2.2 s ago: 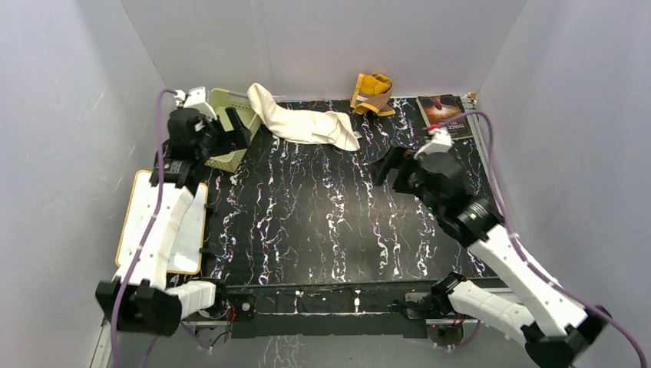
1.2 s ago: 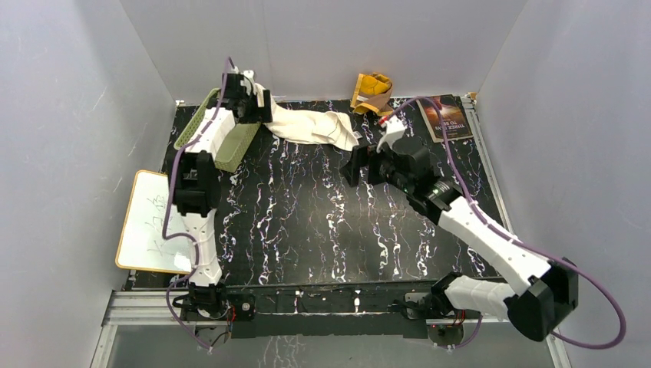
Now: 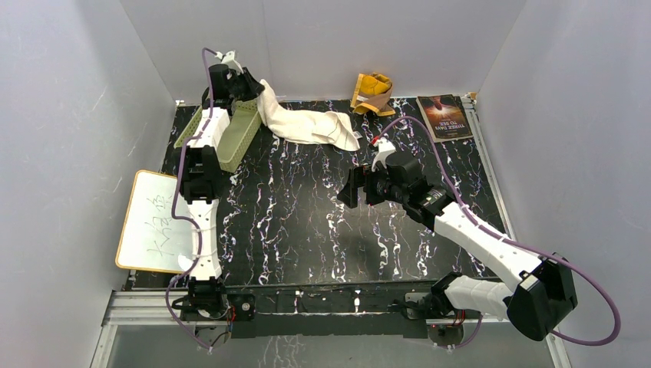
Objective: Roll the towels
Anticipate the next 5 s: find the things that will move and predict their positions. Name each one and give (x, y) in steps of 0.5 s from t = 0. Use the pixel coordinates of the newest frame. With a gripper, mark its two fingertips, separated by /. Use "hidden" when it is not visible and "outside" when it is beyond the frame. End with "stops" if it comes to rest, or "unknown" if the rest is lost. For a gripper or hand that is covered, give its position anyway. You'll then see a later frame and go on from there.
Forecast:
white towel: (304, 121) (295, 106) (303, 131) (317, 166) (313, 182) (313, 181) (313, 181) (318, 178) (359, 165) (392, 169) (394, 181)
robot's left gripper: (261, 88)/(263, 87) (256, 51)/(258, 51) (226, 50)/(228, 50) (292, 87)/(293, 87) (257, 165)/(272, 161) (241, 170)/(269, 165) (238, 185)/(267, 182) (237, 187)/(266, 184) (229, 173)/(260, 171) (251, 189)/(277, 188) (282, 190)/(305, 191)
robot's right gripper: (338, 195)/(364, 188) (345, 191)/(372, 182) (328, 163)/(356, 153) (379, 134)/(414, 133) (369, 193)/(400, 190) (352, 169)/(377, 167) (352, 161)/(372, 158) (362, 165)/(364, 164) (369, 99)/(371, 99) (396, 184)/(426, 194) (387, 194)/(404, 197)

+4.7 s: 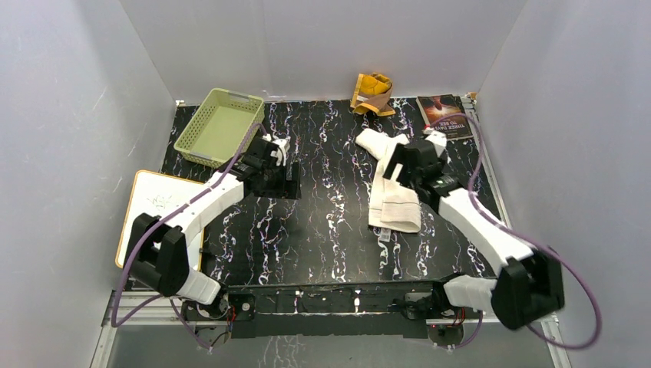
white towel: (394, 181) (394, 181) (394, 181) (390, 179) (297, 174) (341, 201) (380, 217) (380, 217) (380, 217) (347, 205) (325, 210)
robot's left gripper: (275, 194)/(299, 195) (302, 199)/(324, 202) (335, 220)/(356, 223) (308, 189)/(331, 189) (214, 132)/(244, 120) (239, 159)/(264, 152) (306, 208)/(325, 214) (331, 220)/(343, 238) (341, 225)/(346, 236) (306, 187)/(307, 188) (197, 169)/(199, 170)
robot's right gripper: (390, 171)/(417, 180) (382, 198)/(401, 200) (384, 213)/(399, 213) (390, 204)/(392, 204) (267, 133)/(269, 132) (409, 165)/(411, 166) (399, 180)/(401, 180) (397, 179)/(398, 180) (396, 181)/(398, 182) (400, 164)/(402, 164) (425, 146)/(427, 146)

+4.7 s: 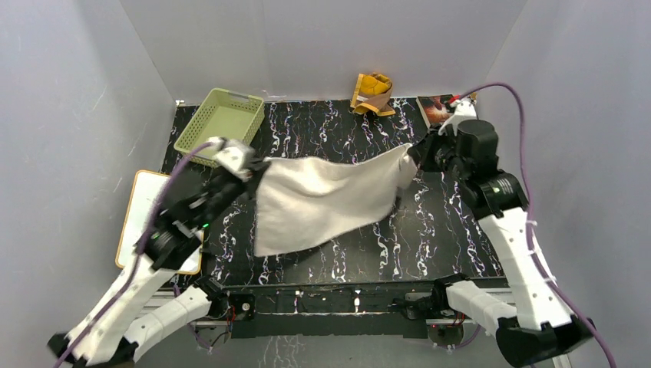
white towel: (325, 197) (325, 218) (326, 234) (330, 208) (332, 207) (332, 207) (332, 207) (332, 207) (342, 204) stops
robot's left gripper: (270, 159)/(271, 160) (191, 182)/(192, 183) (257, 170)/(259, 170) (257, 157)/(258, 157) (245, 142)/(263, 141) (254, 192)/(273, 188) (253, 162)/(267, 161) (253, 160)/(267, 159) (253, 159)/(267, 158) (257, 158)/(270, 157) (257, 156)/(270, 157)
robot's right gripper: (409, 149)/(411, 149) (430, 161)/(432, 161) (400, 177)/(402, 178) (401, 162)/(403, 163) (391, 143)/(407, 151) (391, 185)/(408, 193) (406, 151)/(425, 153) (409, 170)/(424, 171) (422, 169)/(426, 169) stops

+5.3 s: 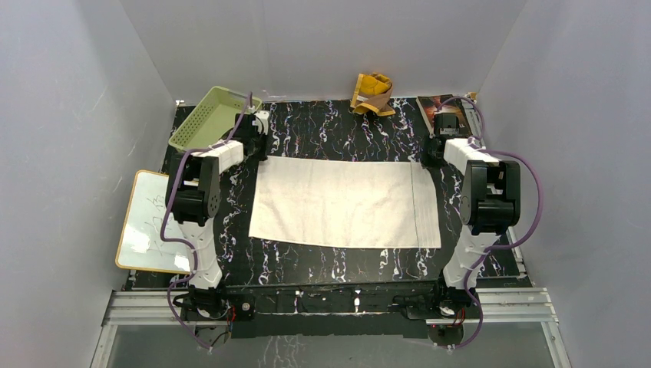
white towel: (345, 203) (344, 201) (342, 194) (341, 193) (341, 197) (342, 200) (342, 201) (342, 200) (343, 197) (328, 198) (299, 197)
robot's left gripper: (263, 156)/(266, 157) (258, 155)/(260, 155) (249, 143)/(250, 143) (248, 177)/(249, 176) (246, 188)/(249, 187) (241, 171)/(251, 170) (257, 193)/(264, 190) (246, 201)/(257, 198) (255, 210)/(266, 205) (257, 212)/(258, 211) (204, 182)/(206, 181)
robot's right gripper: (425, 167)/(427, 167) (425, 160)/(427, 161) (429, 153)/(431, 154) (438, 171)/(440, 172) (435, 183)/(444, 190) (439, 170)/(453, 180) (408, 192)/(415, 196) (405, 200)/(411, 204) (407, 193)/(413, 197) (405, 190)/(416, 197) (392, 179)/(413, 188)

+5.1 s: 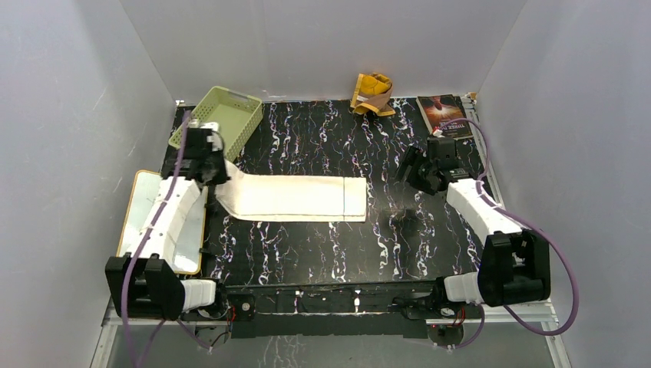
white towel: (291, 197) (312, 197) (318, 196) (319, 197) (321, 197) (322, 197) (323, 197) (323, 197) (319, 191) stops
robot's left gripper: (223, 177)/(224, 177) (311, 181)/(313, 181) (335, 188)/(337, 188) (342, 188)/(343, 189) (347, 190)/(349, 191) (342, 183)/(356, 184) (299, 179)/(301, 178) (285, 203)/(286, 202) (294, 242)/(296, 241) (289, 181)/(290, 181) (299, 194)/(300, 194)
robot's right gripper: (393, 177)/(413, 185) (391, 179)/(413, 188) (391, 181)/(414, 189) (391, 181)/(414, 189) (391, 182)/(414, 189) (381, 181)/(402, 185) (339, 198)/(349, 198) (341, 193)/(351, 194) (322, 167)/(335, 165) (314, 178)/(321, 176) (307, 206)/(308, 206)

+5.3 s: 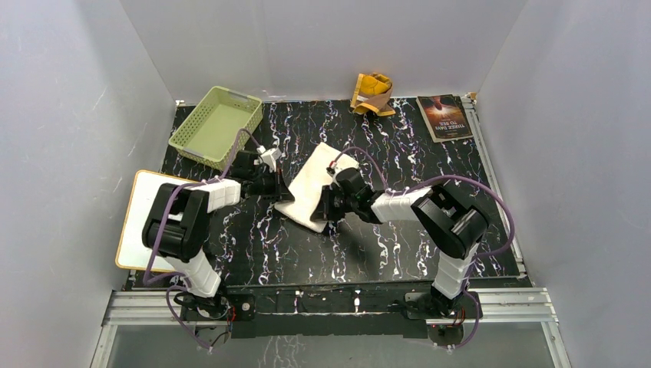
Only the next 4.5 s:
white towel: (316, 188) (304, 199) (297, 205) (297, 205) (297, 205) (295, 207) (291, 207) stops
robot's left gripper: (294, 198)/(295, 198) (289, 219)/(290, 219) (281, 220)/(282, 220) (258, 204)/(268, 198) (261, 209)/(270, 202) (257, 209)/(266, 202) (257, 208)/(266, 202) (258, 208)/(266, 202) stops
robot's right gripper: (311, 217)/(312, 218) (333, 225)/(334, 225) (317, 218)/(336, 204) (315, 259)/(316, 232) (298, 258)/(296, 236) (297, 249)/(296, 246) (294, 247)/(294, 246) (285, 216)/(285, 216) (289, 223)/(290, 223) (283, 213)/(284, 212)

